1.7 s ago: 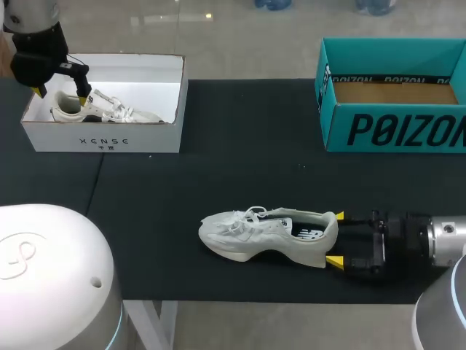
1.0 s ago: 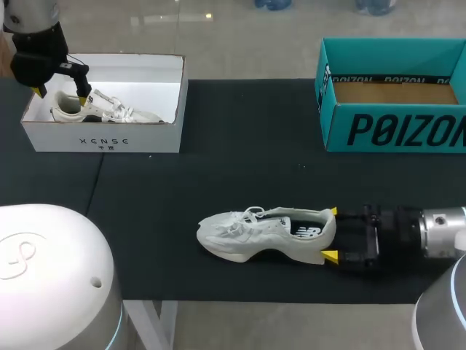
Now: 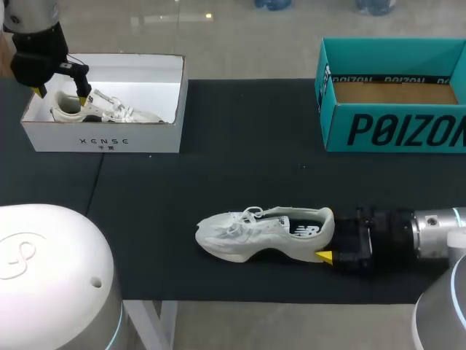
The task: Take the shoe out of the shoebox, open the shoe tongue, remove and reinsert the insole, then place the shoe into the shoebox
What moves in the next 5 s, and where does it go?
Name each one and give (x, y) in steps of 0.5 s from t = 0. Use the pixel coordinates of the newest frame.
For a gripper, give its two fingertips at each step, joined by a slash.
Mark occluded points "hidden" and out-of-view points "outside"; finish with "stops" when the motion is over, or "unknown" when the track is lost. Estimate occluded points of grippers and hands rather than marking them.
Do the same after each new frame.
left gripper: (42, 98)/(82, 106) (46, 98)/(88, 107) (76, 133)/(118, 145) (99, 163)/(140, 180) (105, 178)/(147, 194) (119, 204)/(166, 210) (153, 240)/(199, 224) (172, 244)/(206, 214) (185, 246)/(201, 210) (197, 244)/(192, 206) (212, 233)/(181, 208)

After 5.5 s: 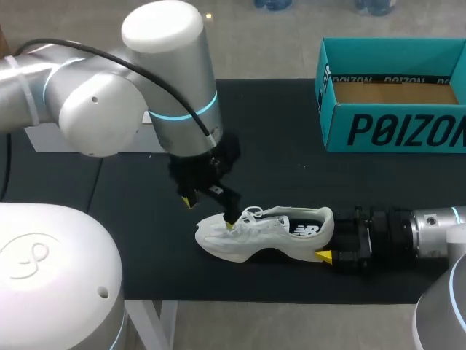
left gripper: (229, 230)/(190, 208) (263, 234)/(218, 221) (283, 233)/(237, 223) (296, 236)/(250, 227) (298, 235)/(255, 224) (298, 238)/(258, 226) (291, 236)/(263, 225) (269, 219)/(261, 218) (248, 212)/(233, 211) (266, 223)/(231, 222) (261, 222)/(244, 221)

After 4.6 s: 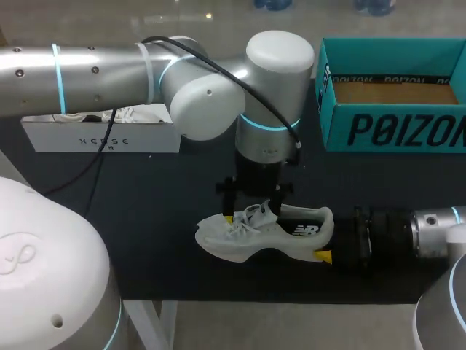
left gripper: (270, 225)/(231, 225) (259, 222)/(248, 220) (244, 215)/(237, 214) (233, 217)/(226, 216) (240, 213)/(222, 211) (264, 206)/(223, 199) (271, 213)/(235, 193) (275, 223)/(251, 190) (278, 232)/(266, 191) (282, 234)/(277, 212) (295, 233)/(291, 221)

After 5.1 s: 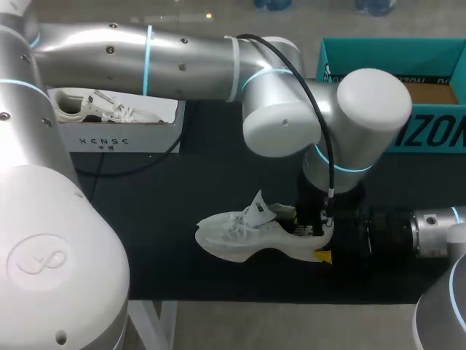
blue and black insole: (268, 233) (268, 233) (268, 233) (268, 235) (268, 235) (268, 235) (268, 234) (268, 233) (269, 231) (269, 229) (269, 215)
left gripper: (298, 233)/(294, 222) (286, 233)/(283, 220) (280, 238)/(277, 222) (281, 241)/(278, 225) (280, 243)/(278, 228) (279, 242)/(278, 233) (278, 240)/(277, 232) (278, 236)/(277, 231) (278, 233)/(277, 229) (277, 227)/(277, 223) (270, 216)/(269, 211)

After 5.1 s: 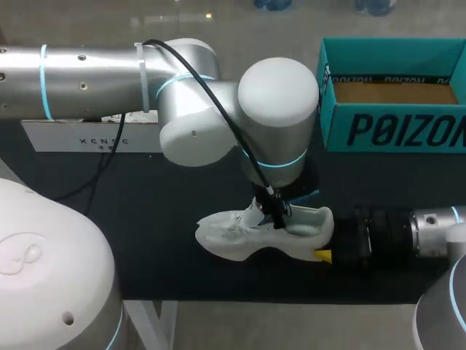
blue and black insole: (269, 212) (275, 218) (295, 227) (300, 227) (302, 229) (304, 226) (308, 222) (308, 198) (299, 147) (293, 127) (293, 125)
left gripper: (268, 213)/(267, 209) (273, 221)/(272, 217) (295, 229)/(295, 224) (301, 228)/(300, 223) (303, 229)/(303, 225) (307, 228)/(306, 223) (313, 224)/(313, 219) (315, 198)/(315, 194) (306, 140)/(308, 136) (299, 118)/(301, 114) (299, 114)/(301, 111)

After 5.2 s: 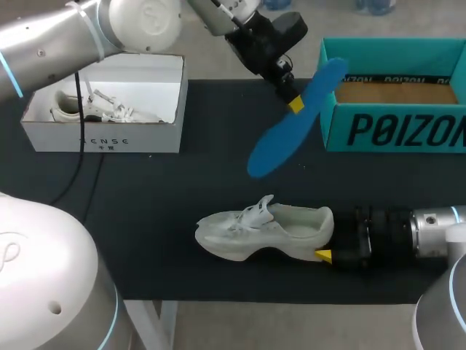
blue and black insole: (294, 122) (280, 92) (267, 62) (247, 42) stops
left gripper: (300, 112)/(302, 108) (282, 77)/(284, 73) (264, 42)/(265, 39) (240, 20)/(242, 17) (244, 20)/(245, 17) stops
right gripper: (315, 252)/(320, 216) (315, 252)/(320, 216) (315, 252)/(320, 216) (315, 252)/(320, 216) (315, 252)/(320, 216) (334, 247)/(335, 210) (353, 242)/(350, 204) (367, 236)/(360, 197) (361, 226)/(353, 189) (356, 218)/(348, 183) (356, 217)/(347, 181)

